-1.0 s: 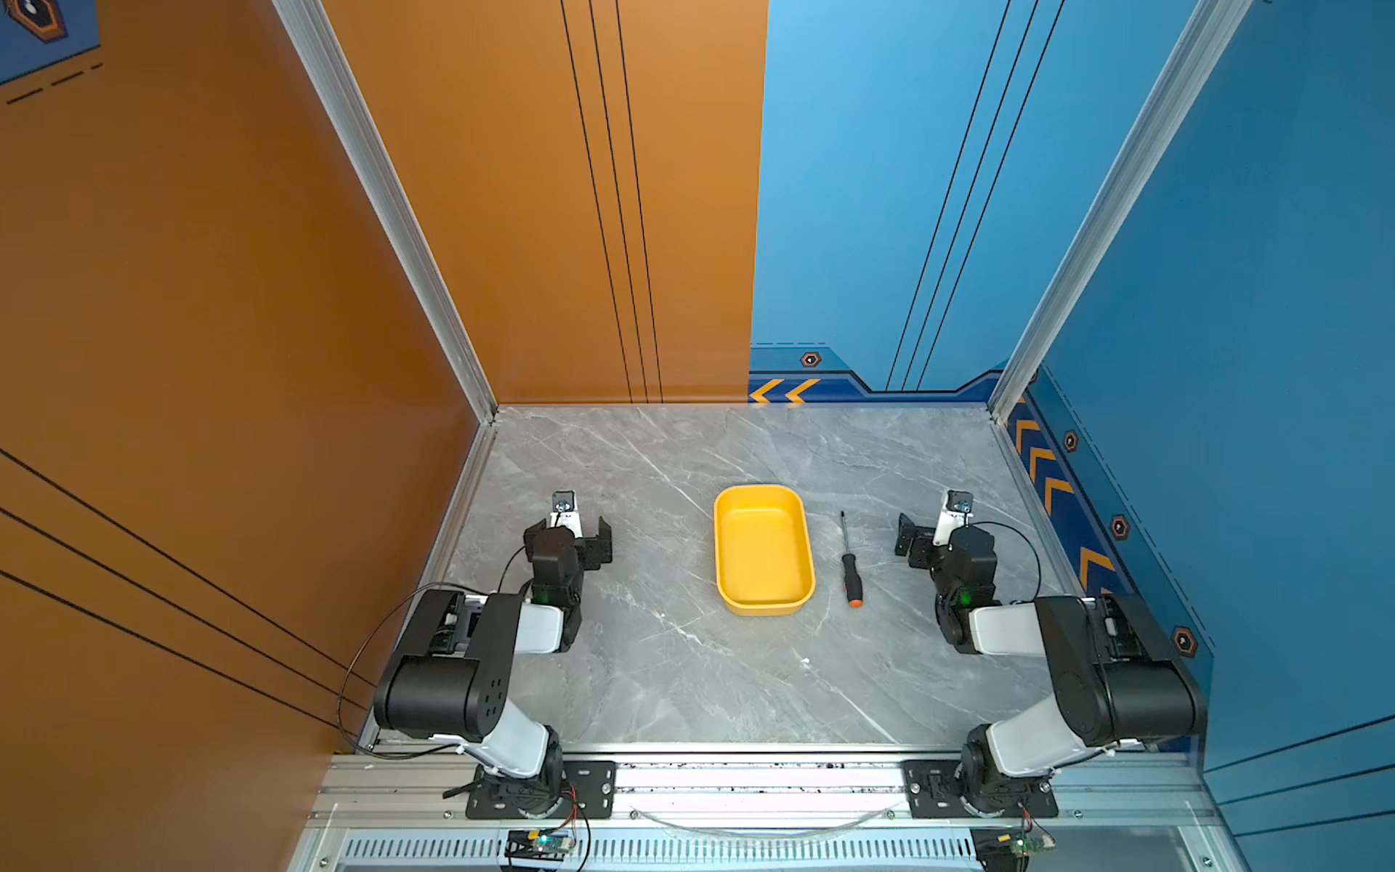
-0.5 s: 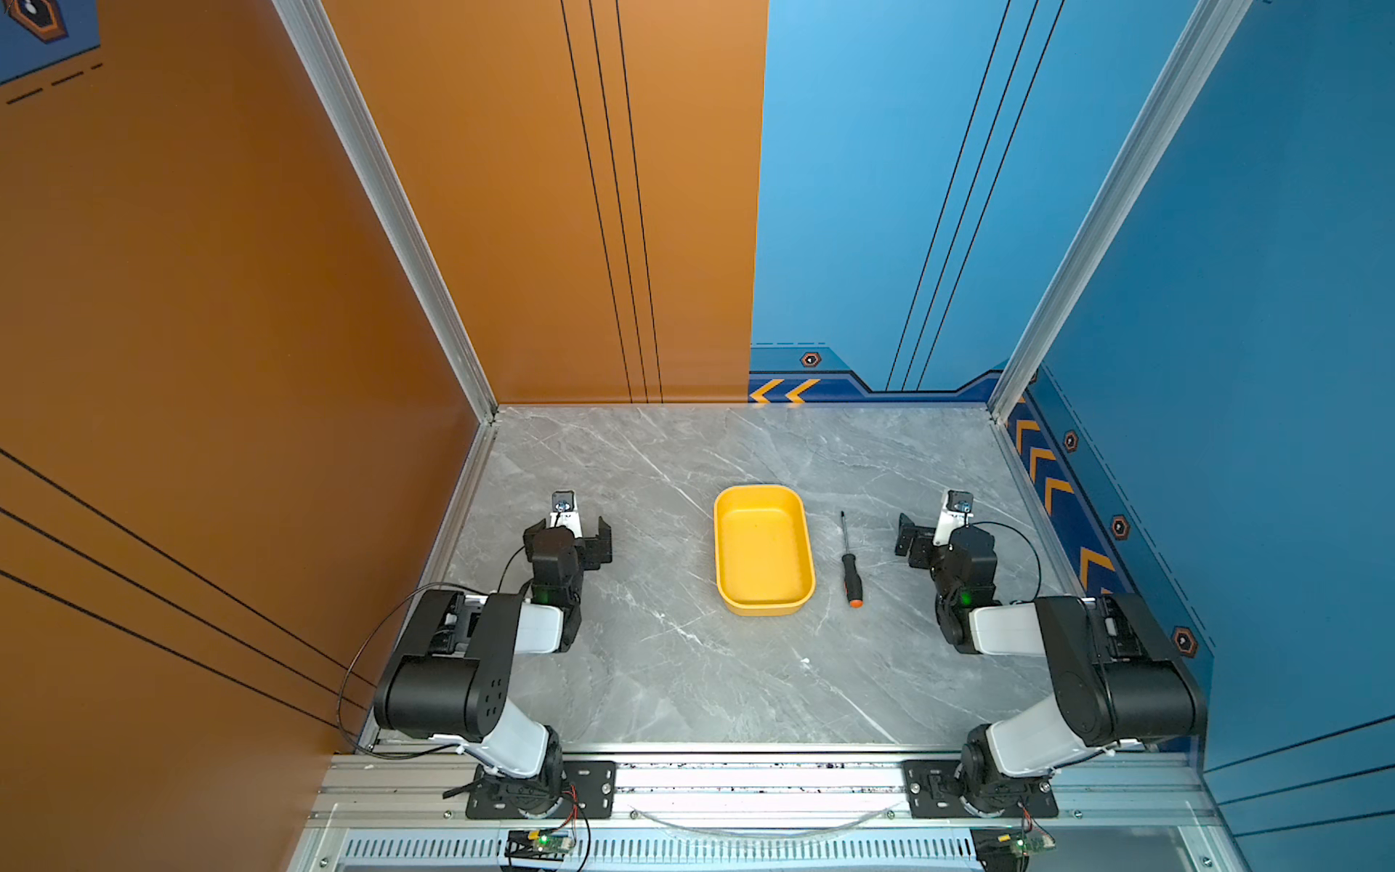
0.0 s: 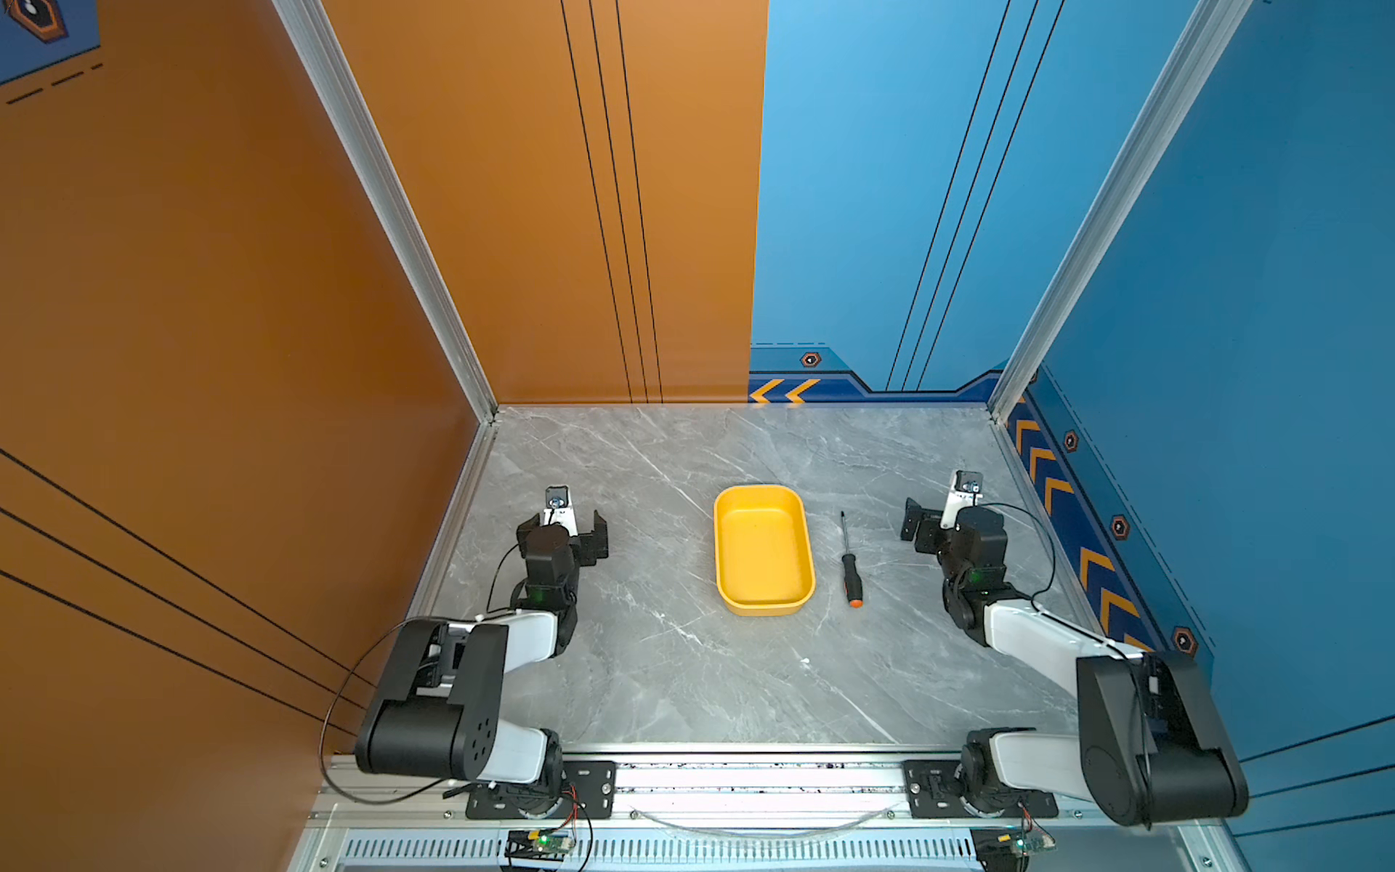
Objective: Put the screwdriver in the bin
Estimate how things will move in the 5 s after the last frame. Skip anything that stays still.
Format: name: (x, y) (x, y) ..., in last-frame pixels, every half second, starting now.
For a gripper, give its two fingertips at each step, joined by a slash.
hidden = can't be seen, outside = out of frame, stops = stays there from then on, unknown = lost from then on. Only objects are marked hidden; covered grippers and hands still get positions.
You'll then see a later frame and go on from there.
screwdriver with black and orange handle: (850, 560) (850, 560) (850, 560) (850, 560) (852, 559) (859, 552) (870, 507) (808, 498) (766, 516) (762, 537) hidden
left gripper: (536, 514)/(599, 512) (575, 499)/(636, 495) (607, 526)/(659, 524) (615, 528)/(665, 528) stops
right gripper: (907, 499)/(972, 506) (850, 534)/(907, 534) (831, 567)/(879, 565) (838, 569)/(868, 567) (845, 568)/(862, 565) (852, 560)/(870, 558) (862, 522)/(881, 522) (799, 517)/(819, 517) (757, 533)/(775, 533) (751, 552)/(769, 552) (747, 565)/(765, 565)

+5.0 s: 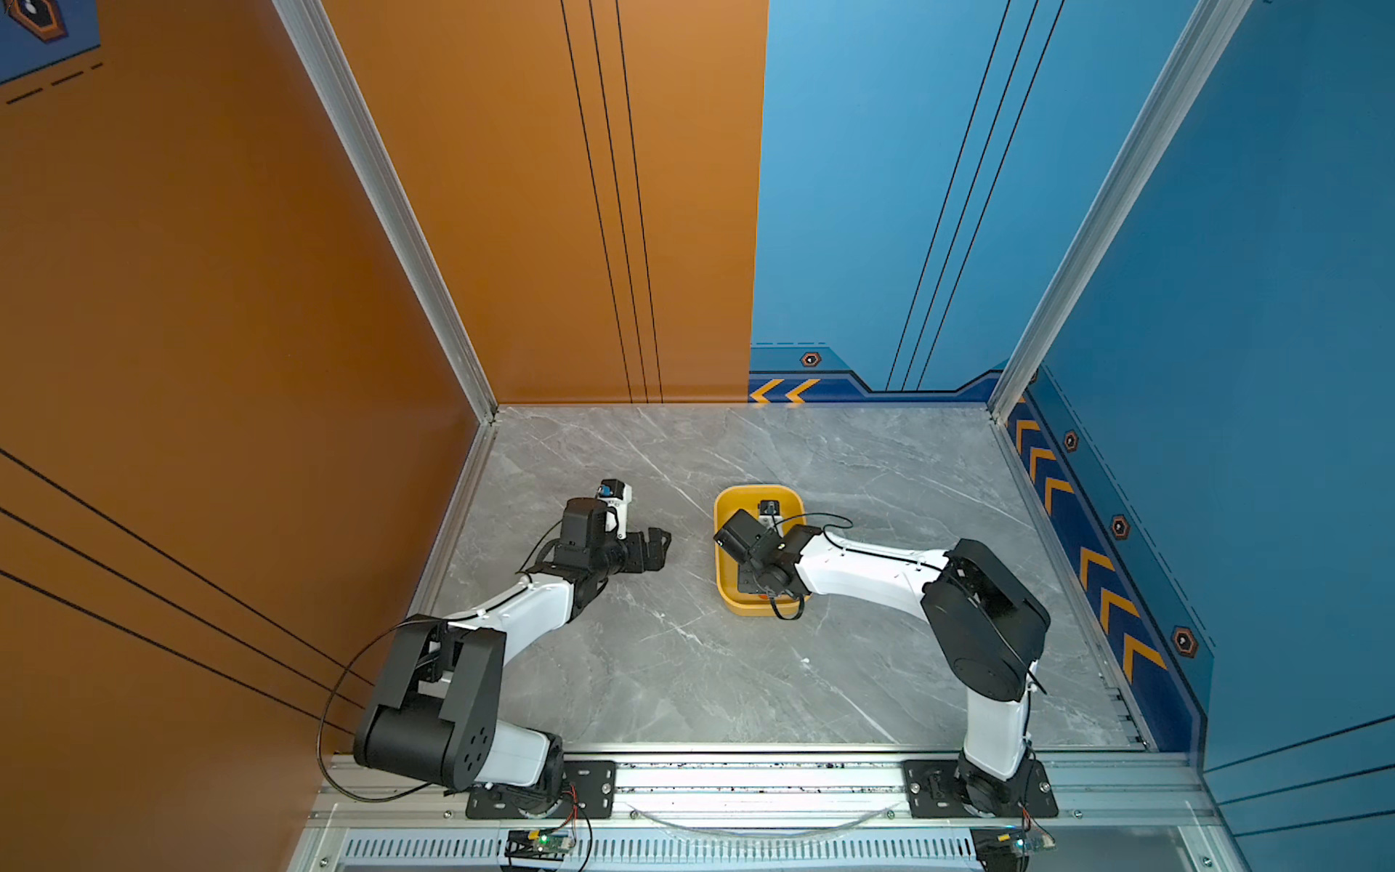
left gripper: (619, 530)/(669, 530) (619, 530)/(669, 530) (619, 530)/(669, 530) (619, 530)/(669, 530) (611, 523)/(663, 522) (589, 515)/(646, 513) (564, 521)/(623, 518) stops
right gripper: (748, 565)/(765, 565) (745, 567)/(763, 567) (742, 564)/(766, 564) (736, 559)/(772, 556) (770, 556)/(814, 541) (849, 538)/(908, 529) (908, 537)/(968, 543) (929, 530)/(988, 544) (914, 513)/(973, 523) stops

